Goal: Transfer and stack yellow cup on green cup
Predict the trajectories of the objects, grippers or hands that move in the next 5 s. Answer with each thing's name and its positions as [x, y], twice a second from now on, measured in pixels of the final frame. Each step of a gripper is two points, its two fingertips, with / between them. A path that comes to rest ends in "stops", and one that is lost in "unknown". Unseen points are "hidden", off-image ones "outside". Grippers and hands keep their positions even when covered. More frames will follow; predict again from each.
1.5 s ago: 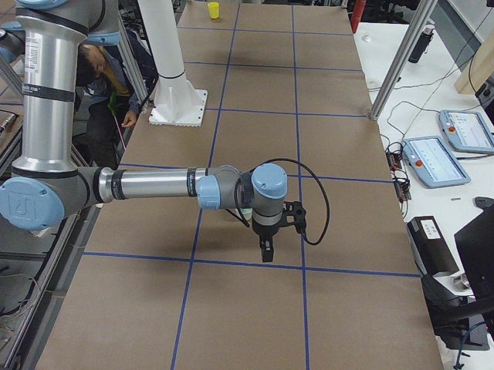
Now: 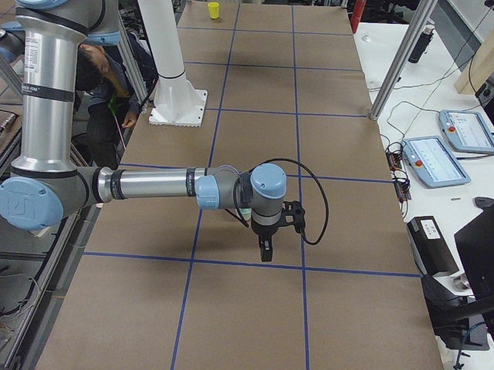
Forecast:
robot's left gripper: outside outside outside outside [241, 1]/[252, 2] [229, 5]/[238, 3] [219, 4]/[227, 1] [217, 6]/[224, 2] [216, 8]/[222, 4] [214, 10]/[220, 6] [211, 11]/[217, 7]

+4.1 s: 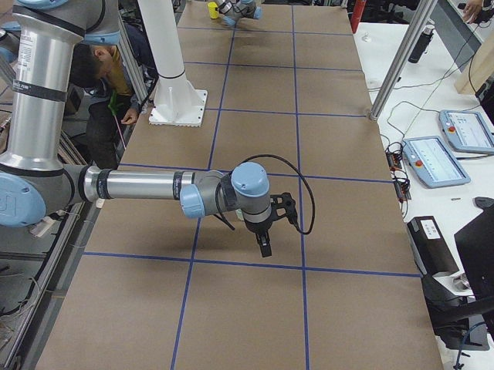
robot's left gripper: [215, 8]/[222, 4] [213, 11]/[219, 7] [211, 10]/[216, 6] [209, 10]/[214, 6] [208, 9]/[213, 5] [208, 9]/[212, 6] [207, 4]/[211, 1] outside outside outside outside
robot's right gripper: [260, 227]/[266, 252] [260, 226]/[267, 251] [260, 226]/[267, 251] [261, 226]/[267, 251] [261, 225]/[268, 250] [261, 224]/[268, 250] [261, 224]/[268, 249] [262, 223]/[269, 248] [264, 219]/[271, 244] [265, 211]/[273, 235] [269, 206]/[278, 231]

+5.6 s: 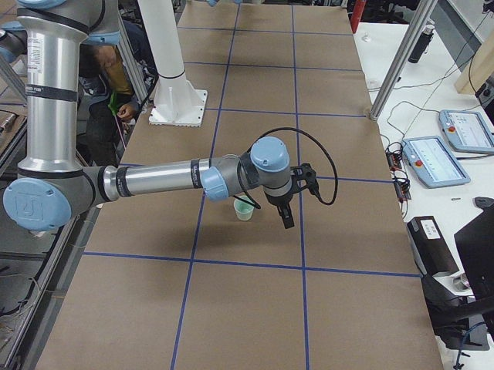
robot's left gripper: outside outside outside outside outside outside outside outside [297, 17]/[284, 17] [288, 43]/[275, 42] [282, 65]/[269, 65]
robot's right gripper: [280, 199]/[288, 223] [282, 198]/[290, 223] [283, 197]/[290, 222] [284, 196]/[290, 222] [284, 196]/[290, 221] [285, 194]/[290, 219] [287, 190]/[292, 215] [289, 183]/[294, 209] [297, 158]/[300, 183] [299, 116]/[300, 140] [291, 80]/[290, 101]

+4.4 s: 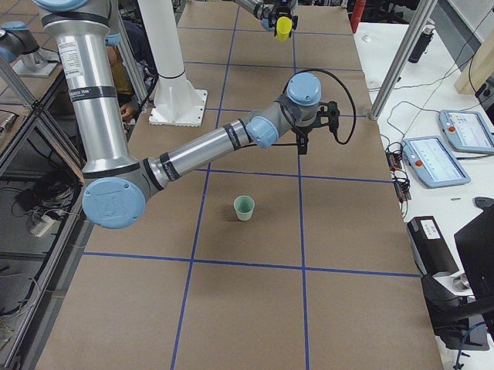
yellow cup: [283, 29] hidden [265, 73] [263, 74] [261, 75] [261, 75] [260, 75] hidden hidden [261, 76] [263, 78]
robot's left gripper: [290, 36]/[276, 35] [283, 60]/[270, 60] [278, 76]/[265, 75] [271, 80]/[258, 80] [269, 80]/[255, 79] stops
robot's right gripper: [300, 127]/[301, 150] [294, 87]/[293, 109] [285, 68]/[283, 88] [280, 63]/[279, 82] [276, 63]/[275, 82] [270, 66]/[270, 84] [267, 68]/[267, 86] [264, 70]/[264, 88] [261, 71]/[261, 89] [258, 75]/[259, 93] [258, 79]/[258, 84]

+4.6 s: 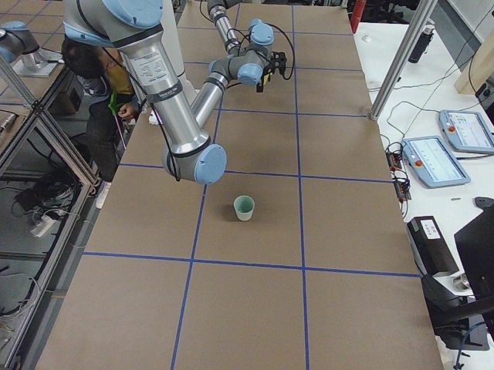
yellow cup: [261, 76] [264, 79] [267, 82] [269, 85] [284, 105] [298, 126] [300, 146] [292, 164] [284, 182] [282, 181] [279, 181]
robot's left gripper: [269, 80]/[255, 80] [266, 82]/[253, 81] [266, 82]/[247, 80] [267, 82]/[249, 81] [272, 81]/[254, 81] [286, 80]/[269, 82] [309, 68]/[295, 72] [322, 45]/[311, 50] [321, 24]/[313, 30] [307, 3]/[301, 11] outside/[285, 5]
robot's right gripper: [258, 76]/[259, 92] [258, 80]/[258, 82] [264, 84]/[264, 84] [272, 89]/[272, 90] [290, 93]/[290, 94] [307, 122]/[307, 123] [307, 156]/[307, 157] [299, 179]/[299, 180] [289, 186]/[289, 187] [283, 188]/[283, 189] [282, 186]/[282, 187]

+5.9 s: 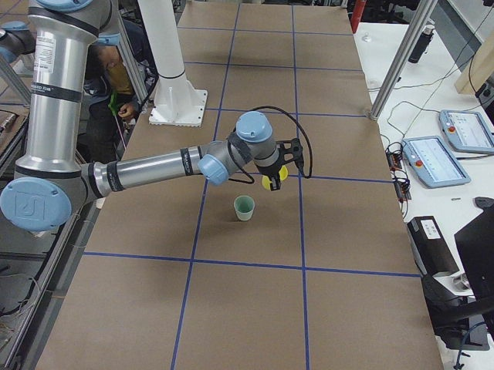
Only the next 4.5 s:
yellow cup: [274, 177] [257, 184] [252, 189] [248, 194] [246, 196] [246, 197] [245, 202] stops
robot's right gripper: [278, 182]/[278, 183] [259, 191]/[259, 192] [248, 200]/[248, 201] [248, 201]/[248, 202] [248, 202]/[248, 203] [250, 201]/[251, 202] [251, 202]/[251, 203] [250, 197]/[252, 209] [248, 191]/[252, 213] [256, 198]/[260, 220]

